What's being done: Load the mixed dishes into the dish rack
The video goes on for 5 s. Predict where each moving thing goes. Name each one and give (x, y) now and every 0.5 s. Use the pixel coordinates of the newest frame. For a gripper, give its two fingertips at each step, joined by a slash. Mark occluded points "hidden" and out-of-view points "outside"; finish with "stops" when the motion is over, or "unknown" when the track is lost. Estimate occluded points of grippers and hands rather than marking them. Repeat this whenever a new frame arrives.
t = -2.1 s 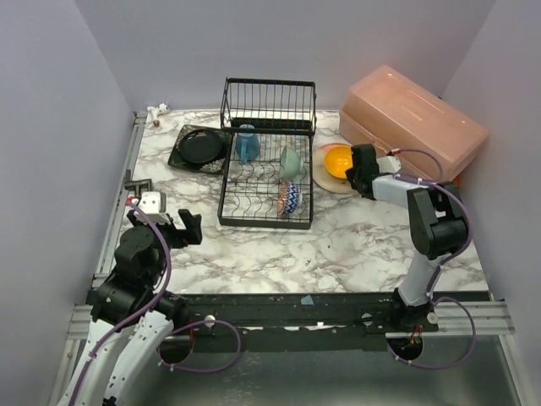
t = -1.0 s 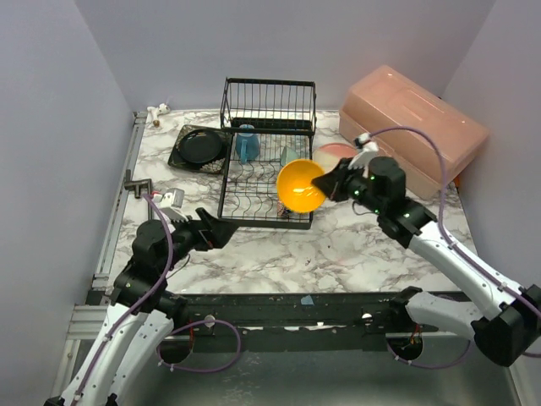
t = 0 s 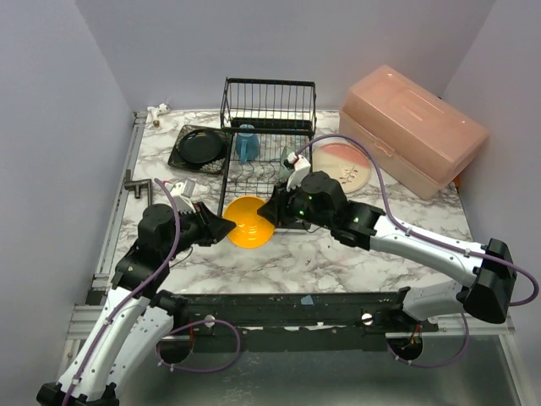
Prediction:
yellow bowl: (249, 222) (251, 220) (251, 216) (251, 212) (248, 212) (250, 195) (257, 187) (256, 199) (250, 195) (246, 192) (242, 209)
robot's left gripper: (232, 223)/(235, 223) (242, 220)/(242, 220) (244, 216)/(244, 216) (243, 217)/(243, 217) (231, 217)/(239, 213) (186, 213)/(212, 212) (164, 220)/(196, 221) (163, 220)/(194, 221) (171, 217)/(202, 218) (215, 206)/(232, 202) (228, 208)/(229, 208)
robot's right gripper: (258, 211)/(263, 208) (248, 212)/(269, 205) (252, 212)/(273, 208) (252, 215)/(263, 214) (248, 215)/(258, 215) (247, 192)/(262, 192) (255, 185)/(272, 184) (270, 191)/(270, 191) (273, 188)/(273, 188) (265, 188)/(265, 188) (258, 201)/(258, 201)

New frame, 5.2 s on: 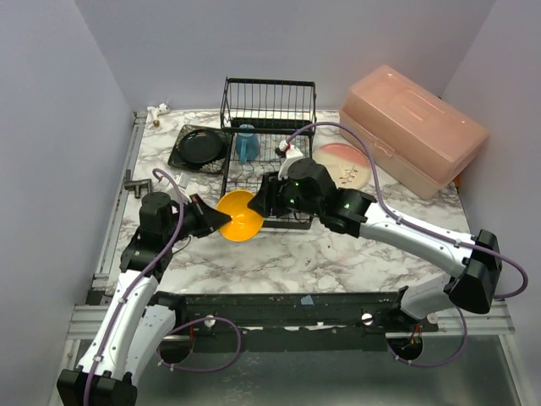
yellow bowl: (240, 216) (245, 215) (248, 213) (247, 216) (248, 212) (251, 211) (250, 212) (246, 209) (244, 208) (246, 206) (254, 190)
robot's left gripper: (230, 216)/(230, 216) (242, 216)/(242, 216) (243, 213)/(243, 213) (237, 215)/(241, 213) (225, 216)/(238, 213) (232, 211)/(236, 210) (240, 218)/(240, 218) (238, 212)/(238, 212) (236, 213)/(237, 213) (232, 216)/(238, 211) (208, 212)/(226, 207)
robot's right gripper: (250, 203)/(261, 200) (249, 216)/(267, 215) (248, 215)/(257, 216) (247, 218)/(253, 221) (248, 214)/(255, 218) (249, 215)/(255, 217) (251, 220)/(261, 223) (253, 213)/(260, 216) (251, 211)/(258, 215) (251, 208)/(259, 214) (254, 195)/(268, 199)

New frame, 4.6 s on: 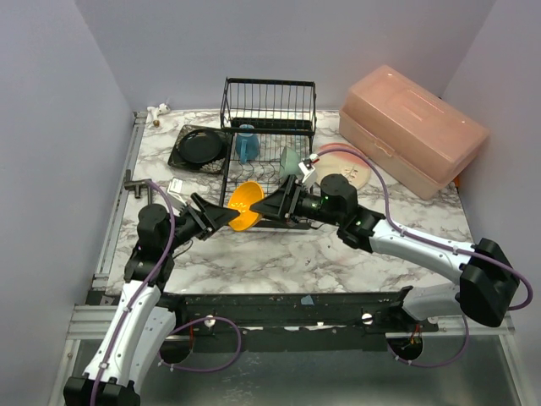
yellow bowl: (246, 206) (255, 188) (264, 187) (268, 193) stops
pink and cream plate: (341, 167) (341, 167) (341, 167) (341, 167) (341, 167) (341, 167) (341, 167) (341, 167) (341, 167) (342, 170) (344, 190)
robot's left gripper: (231, 217)/(238, 211) (202, 210)/(222, 206) (186, 218)/(211, 216) (186, 219)/(212, 218) (184, 216)/(211, 218) (184, 215)/(211, 217) (184, 215)/(211, 217) (184, 215)/(211, 217) (184, 215)/(211, 217) (184, 215)/(211, 217) (189, 214)/(216, 218)
robot's right gripper: (252, 208)/(260, 214) (254, 192)/(269, 195) (254, 190)/(272, 190) (260, 196)/(278, 194) (255, 201)/(272, 197) (253, 204)/(280, 197) (287, 190)/(315, 187) (346, 171)/(365, 186) (348, 188)/(358, 197) (353, 192)/(353, 192) (364, 216)/(364, 216)

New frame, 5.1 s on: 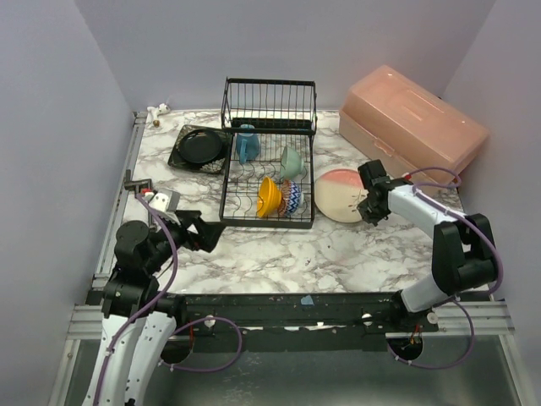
pink and cream plate: (344, 195) (345, 199) (345, 199) (345, 199) (345, 199) (347, 198) (347, 199) (347, 203) (346, 211) (346, 211) (360, 200)
robot's left gripper: (202, 213)/(226, 222) (282, 223)/(297, 254) (330, 220)/(339, 252) (347, 216)/(349, 243) (349, 203)/(351, 226) (350, 211)/(350, 216) (352, 220)/(352, 220) (356, 217)/(356, 218) (355, 227)/(356, 227) (356, 228)/(356, 228) (357, 213)/(367, 230)
robot's right gripper: (366, 218)/(366, 218) (369, 221)/(369, 221) (367, 220)/(367, 220) (367, 219)/(367, 219) (367, 218)/(367, 218) (367, 216)/(367, 216) (372, 196)/(395, 214) (371, 192)/(394, 212) (360, 199)/(376, 223) (360, 207)/(364, 214) (373, 203)/(375, 206)

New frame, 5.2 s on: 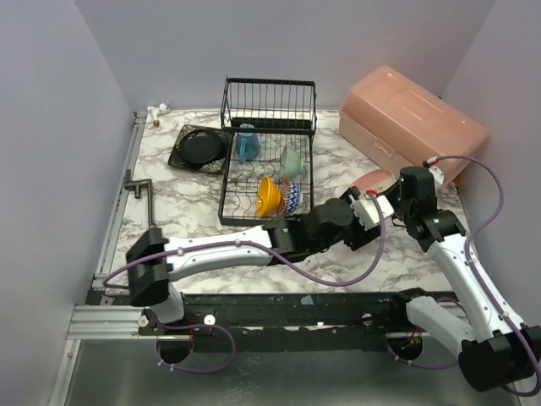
pink and cream plate: (369, 193) (366, 158) (340, 109) (305, 83) hidden hidden hidden hidden hidden hidden hidden
robot's left gripper: (359, 204)/(373, 225) (248, 165)/(274, 187) (180, 184)/(216, 198) (175, 184)/(213, 196) (179, 184)/(216, 196) (180, 184)/(217, 196) (181, 184)/(217, 196) (181, 184)/(218, 196) (182, 184)/(218, 197) (184, 184)/(220, 197) (187, 185)/(222, 198)
robot's right gripper: (380, 196)/(382, 198) (387, 157)/(389, 158) (365, 102)/(368, 104) (315, 79)/(319, 80) (310, 73)/(314, 74) (302, 81)/(306, 81) (298, 83)/(302, 83) (293, 87)/(301, 87) (288, 85)/(310, 84) (298, 84)/(315, 84) (293, 84)/(323, 84)

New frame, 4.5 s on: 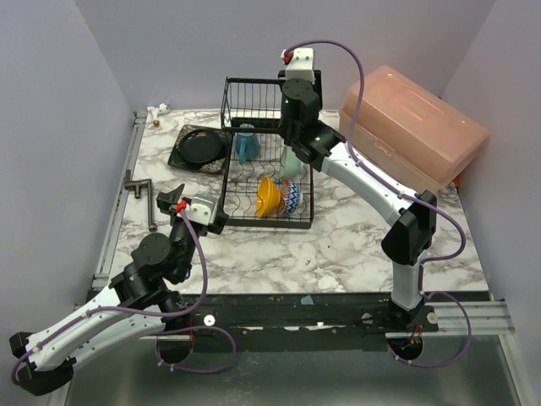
robot's left gripper: (184, 184)/(220, 197) (186, 185)/(222, 198) (196, 185)/(230, 200) (205, 182)/(238, 195) (167, 173)/(195, 163) (165, 154)/(178, 138) (172, 145)/(180, 129) (182, 158)/(185, 142) (186, 156)/(188, 145) (193, 159)/(194, 148) (194, 157)/(194, 157)
robot's right gripper: (298, 83)/(315, 83) (293, 84)/(322, 84) (319, 99)/(356, 100) (318, 181)/(350, 180) (313, 198)/(343, 195) (318, 200)/(346, 200) (319, 202)/(348, 203) (321, 202)/(350, 203) (321, 202)/(351, 202) (323, 201)/(353, 201) (326, 197)/(357, 197)

